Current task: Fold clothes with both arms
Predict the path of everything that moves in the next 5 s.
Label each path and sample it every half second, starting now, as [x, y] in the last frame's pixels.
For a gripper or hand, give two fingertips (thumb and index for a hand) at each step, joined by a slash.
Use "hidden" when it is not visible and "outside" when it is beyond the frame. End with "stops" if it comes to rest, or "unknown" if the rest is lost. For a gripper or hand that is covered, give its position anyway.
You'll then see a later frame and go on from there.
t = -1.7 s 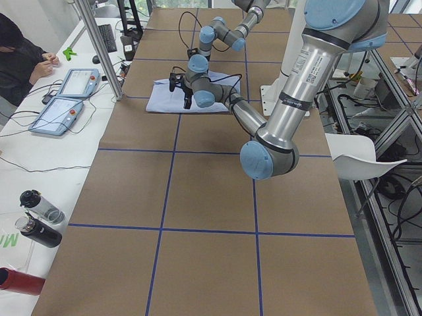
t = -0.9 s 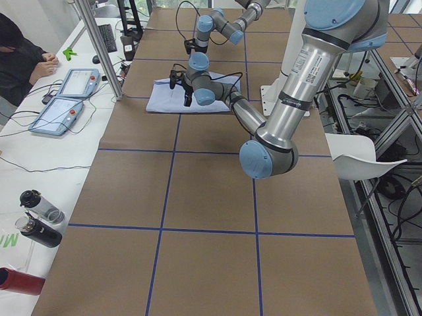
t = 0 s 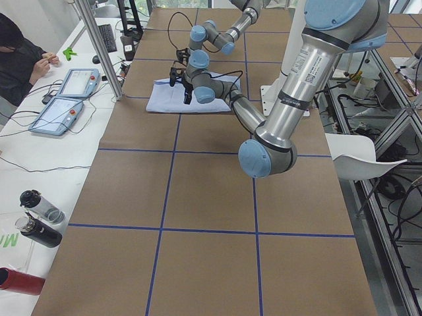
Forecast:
clear bottle with black cap: [43, 207] [43, 207] [43, 207] [43, 207] [43, 207] [28, 199] [4, 186] hidden hidden hidden hidden
robot's left gripper: [186, 103]/[187, 88] [185, 101]/[186, 86] [185, 98]/[186, 83] [185, 97]/[187, 82] [187, 95]/[189, 79] [196, 101]/[197, 85] [218, 105]/[216, 90] [241, 107]/[237, 94] [244, 112]/[240, 100] [242, 112]/[239, 103] [238, 111]/[237, 106]
robot's right gripper: [192, 80]/[189, 70] [189, 78]/[186, 68] [184, 69]/[180, 59] [180, 59]/[177, 50] [188, 51]/[184, 43] [203, 49]/[201, 43] [216, 58]/[216, 53] [221, 62]/[221, 58] stops

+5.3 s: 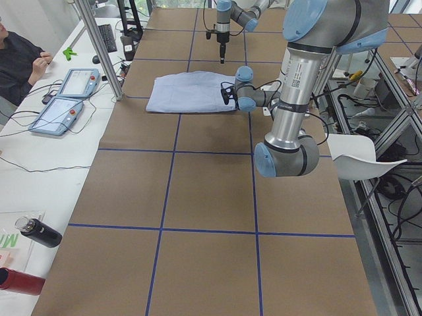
robot's right gripper: [223, 64]/[224, 60] [228, 71]/[230, 66] [231, 79]/[237, 73] [233, 80]/[240, 74] [234, 81]/[241, 74] [234, 83]/[242, 76] [233, 85]/[241, 78] stops

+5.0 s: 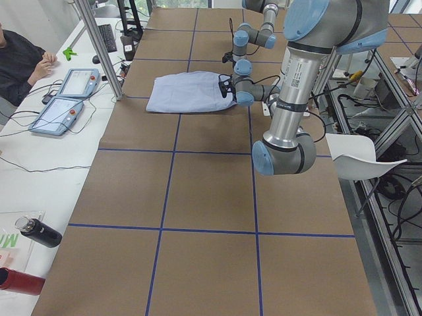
light blue shirt: [193, 93] [193, 92] [194, 92] [197, 92] [203, 92] [211, 92] [219, 93] [218, 94] [214, 95] [210, 95] [207, 94]
robot's left gripper: [235, 100]/[234, 100] [235, 100]/[234, 100] [235, 99]/[235, 99] [237, 95]/[237, 95] [244, 91]/[244, 91] [258, 87]/[258, 87] [266, 82]/[266, 81] [256, 82]/[256, 82] [228, 87]/[228, 87] [211, 95]/[211, 94] [203, 97]/[203, 96]
robot's right gripper: [235, 87]/[241, 80] [237, 85]/[238, 84] [236, 82]/[236, 82] [238, 78]/[238, 78] [247, 74]/[247, 74] [257, 70]/[258, 69] [258, 65]/[259, 65] [249, 64]/[249, 64] [226, 64]/[227, 64] [208, 68]/[209, 68] [199, 71]/[200, 70]

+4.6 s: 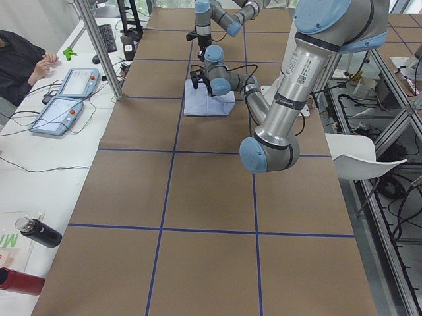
robot's left gripper: [210, 95]/[210, 95] [203, 97]/[203, 97] [201, 102]/[200, 102] [198, 106]/[198, 106] [197, 107]/[196, 105] [192, 110]/[189, 100] [191, 113]/[188, 98] [187, 117]/[188, 102] [179, 140]/[185, 124] [180, 171]/[190, 154] [181, 191]/[189, 172]
robot's right gripper: [207, 68]/[208, 68] [198, 71]/[199, 71] [191, 77]/[192, 77] [188, 80]/[188, 79] [185, 80]/[186, 79] [179, 78]/[186, 73] [178, 67]/[184, 62] [185, 46]/[187, 38] [192, 28]/[192, 21] [205, 14]/[203, 8] [208, 6]/[207, 1]

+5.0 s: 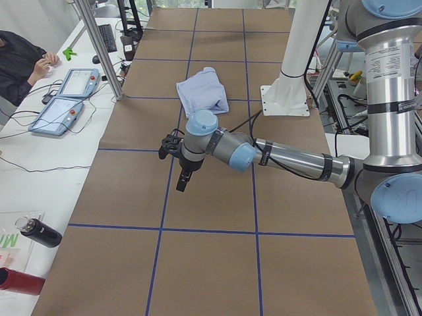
robot's left gripper: [181, 190]/[189, 171] [185, 223]/[192, 201] [190, 233]/[198, 211] [195, 236]/[202, 214] [199, 239]/[206, 216] [200, 238]/[208, 215] [199, 237]/[207, 214] [203, 232]/[207, 209] [205, 229]/[207, 206] stops
robot's right gripper: [208, 6]/[206, 1] [214, 5]/outside stops

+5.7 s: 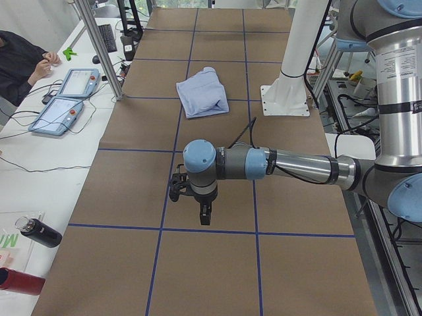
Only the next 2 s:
seated person's right hand (as seen in image): [50, 59]/[54, 64] [59, 52]/[65, 54] [68, 45]/[76, 43] [75, 37]/[83, 33] [80, 28]/[87, 24]

